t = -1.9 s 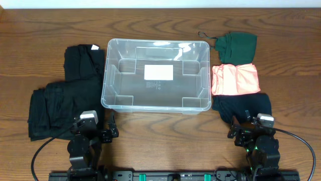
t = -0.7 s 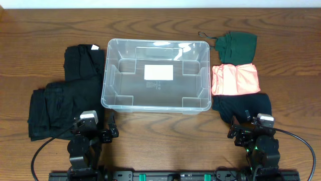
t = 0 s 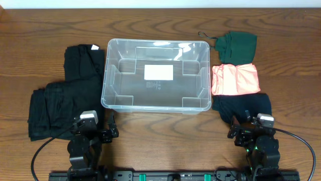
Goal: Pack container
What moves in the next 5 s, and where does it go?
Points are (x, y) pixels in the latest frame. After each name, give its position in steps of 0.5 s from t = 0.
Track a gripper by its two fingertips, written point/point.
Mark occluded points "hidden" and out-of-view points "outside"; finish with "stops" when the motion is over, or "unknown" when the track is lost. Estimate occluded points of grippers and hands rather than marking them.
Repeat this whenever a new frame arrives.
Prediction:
robot's left gripper: (88, 114)/(113, 113) (88, 114)/(113, 113) (88, 114)/(113, 113) (88, 114)/(113, 113) (88, 114)/(113, 113) (94, 114)/(118, 113) (77, 118)/(103, 112) (25, 127)/(56, 106) (27, 102)/(59, 84) (26, 92)/(48, 73) (22, 127)/(33, 104)
robot's right gripper: (234, 117)/(259, 121) (232, 116)/(257, 120) (232, 115)/(256, 120) (233, 110)/(258, 114) (232, 114)/(256, 119) (231, 117)/(255, 122) stops

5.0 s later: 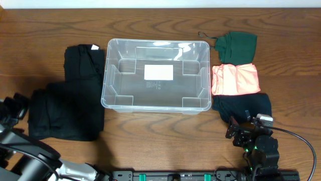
large black folded garment: (67, 109) (67, 109) (67, 109) (74, 102) (101, 81) (127, 60) (150, 46) (162, 60) (167, 76) (162, 85) (161, 85)
robot's left gripper: (22, 127)/(33, 104) (39, 141)/(44, 118) (44, 136)/(48, 116) (54, 121)/(54, 119) (32, 105)/(32, 103) (56, 46)/(57, 46) (150, 41)/(151, 41) (168, 62)/(169, 61) (151, 81)/(152, 81) (135, 86)/(153, 72) (63, 61)/(84, 45)

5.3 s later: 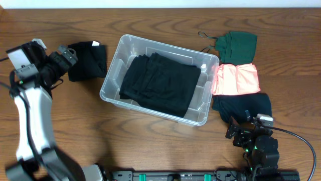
clear plastic bin: (160, 79) (160, 79) (160, 79) (160, 79) (160, 79) (160, 79) (160, 79) (156, 79) (152, 79) (149, 79) (149, 79)
large black folded garment: (160, 84) (160, 84) (160, 84) (160, 84) (160, 84) (160, 84) (160, 84) (157, 84) (153, 84) (150, 84) (150, 84)
small black garment with white tag: (86, 61) (86, 61) (89, 59) (90, 54) (85, 42) (143, 45) (168, 70) (151, 80) (141, 79) stops
robot's left gripper: (57, 65)/(73, 51) (68, 77)/(77, 64) (72, 72)/(79, 63) (79, 66)/(79, 65) (64, 45)/(64, 45) (139, 48)/(139, 49) (163, 78)/(163, 79) (128, 78)/(129, 78) (105, 82)/(121, 81) (97, 82)/(117, 78) (92, 71)/(111, 71)

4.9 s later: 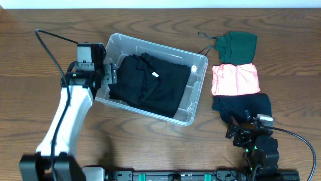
clear plastic bin: (149, 79) (149, 77) (149, 76) (144, 74) stops
large black folded garment: (150, 84) (150, 82) (150, 80) (145, 78) stops
robot's left gripper: (90, 69)/(112, 69) (98, 76)/(109, 77) (98, 81)/(108, 81) (87, 84)/(107, 81) (47, 79)/(76, 68) (34, 94)/(62, 78) stops
robot's right gripper: (231, 117)/(255, 122) (231, 117)/(255, 122) (231, 117)/(255, 122) (231, 117)/(255, 122) (231, 117)/(255, 122) (228, 115)/(250, 118) (224, 102)/(247, 102) (233, 49)/(258, 55) (259, 42)/(276, 52) (241, 49)/(252, 57) (241, 53)/(242, 54)

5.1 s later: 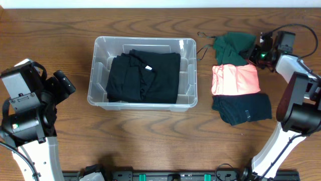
green garment with strings: (234, 48) (234, 21) (177, 41) (164, 66) (167, 70) (168, 70) stops
pink folded garment: (235, 79) (235, 79) (235, 79) (235, 79) (235, 79) (235, 79) (235, 79) (235, 79) (231, 78) (223, 65) (184, 43)
robot's right gripper: (241, 53)/(242, 53) (243, 20)/(243, 20) (182, 44)/(183, 44) (169, 65)/(170, 65) (168, 70)/(178, 71) (193, 50)/(209, 49) (253, 61)/(277, 69) (242, 77)/(256, 84) (243, 83)/(245, 85) (239, 60)/(239, 61) (196, 39)/(197, 39)

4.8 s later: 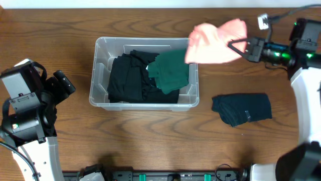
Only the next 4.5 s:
pink folded garment: (216, 43) (151, 48) (119, 76) (124, 82) stops
robot's right gripper: (227, 42)/(227, 42) (153, 48)/(153, 48) (130, 79)/(131, 79) (138, 86)/(143, 86) (124, 65)/(129, 63) (122, 84)/(122, 84) (135, 77)/(146, 74) (252, 62)/(270, 76) (270, 94)/(286, 111) (259, 106)/(273, 121)

